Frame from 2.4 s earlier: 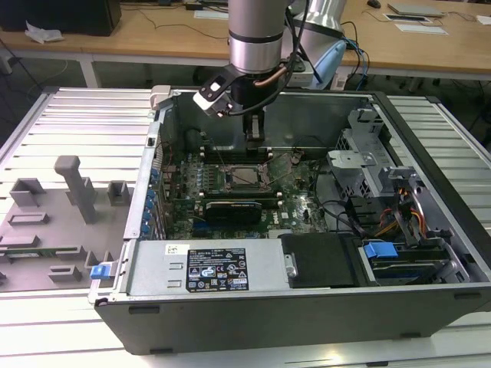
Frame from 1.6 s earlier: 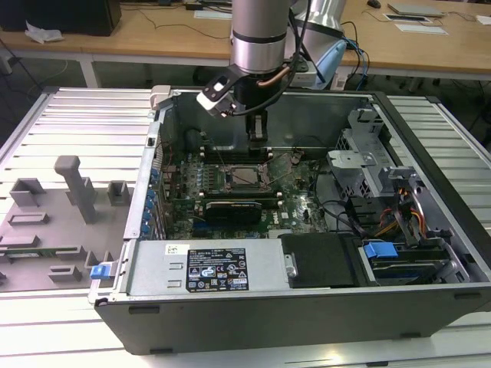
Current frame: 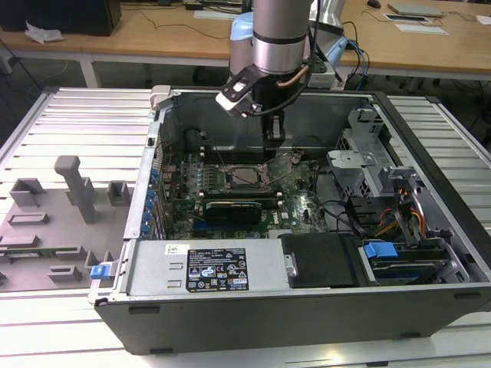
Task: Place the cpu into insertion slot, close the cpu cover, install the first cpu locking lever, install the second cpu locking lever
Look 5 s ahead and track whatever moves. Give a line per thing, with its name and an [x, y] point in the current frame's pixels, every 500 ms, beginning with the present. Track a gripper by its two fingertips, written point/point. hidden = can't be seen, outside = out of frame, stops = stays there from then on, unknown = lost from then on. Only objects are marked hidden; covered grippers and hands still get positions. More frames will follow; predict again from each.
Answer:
metal cpu cover frame: [278, 168] [278, 168] [278, 168] [278, 168] [278, 168] [278, 168] [277, 167] [273, 165] [273, 165] [272, 165] [267, 164]
gripper: [269, 157]/[269, 157] [276, 157]/[276, 157] [290, 157]/[290, 157] [300, 157]/[300, 157] [301, 160]/[301, 160] [300, 165]/[300, 165] [296, 165]/[296, 165] [288, 165]/[288, 165] [287, 165]/[287, 165] [286, 165]/[286, 165] [283, 165]/[282, 165]

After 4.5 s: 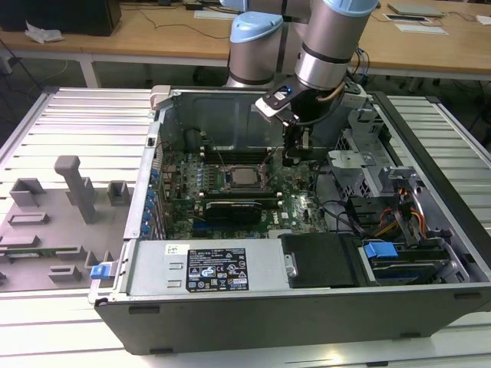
metal cpu cover frame: [272, 165] [267, 164] [266, 164] [264, 164] [257, 168] [250, 173] [245, 176] stops
gripper: [286, 165]/[286, 165] [283, 165]/[282, 165] [278, 165]/[278, 165] [274, 165]/[274, 165] [271, 165]/[271, 165] [268, 165]/[268, 165] [264, 165]/[264, 165] [263, 165]/[263, 165] [261, 165]/[261, 165] [256, 166]/[256, 166] [254, 167]/[254, 167]

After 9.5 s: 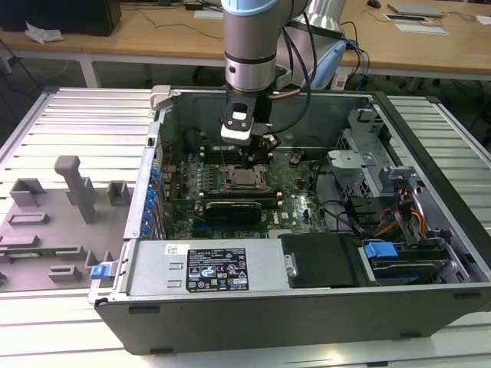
gripper: [249, 167]/[249, 167] [249, 167]/[248, 167] [249, 167]/[248, 166] [248, 166]/[248, 166] [248, 166]/[248, 166] [248, 166]/[247, 166] [247, 166]/[247, 166] [246, 170]/[246, 170] [242, 172]/[242, 172] [236, 176]/[236, 176] [233, 177]/[233, 177]

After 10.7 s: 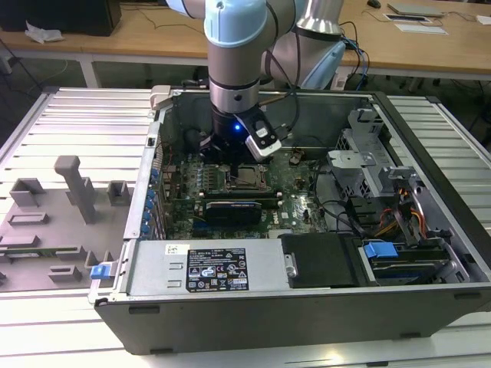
gripper: [235, 175]/[234, 175] [235, 173]/[235, 173] [235, 173]/[235, 173] [240, 173]/[240, 173] [245, 173]/[245, 173] [246, 168]/[245, 168] stops

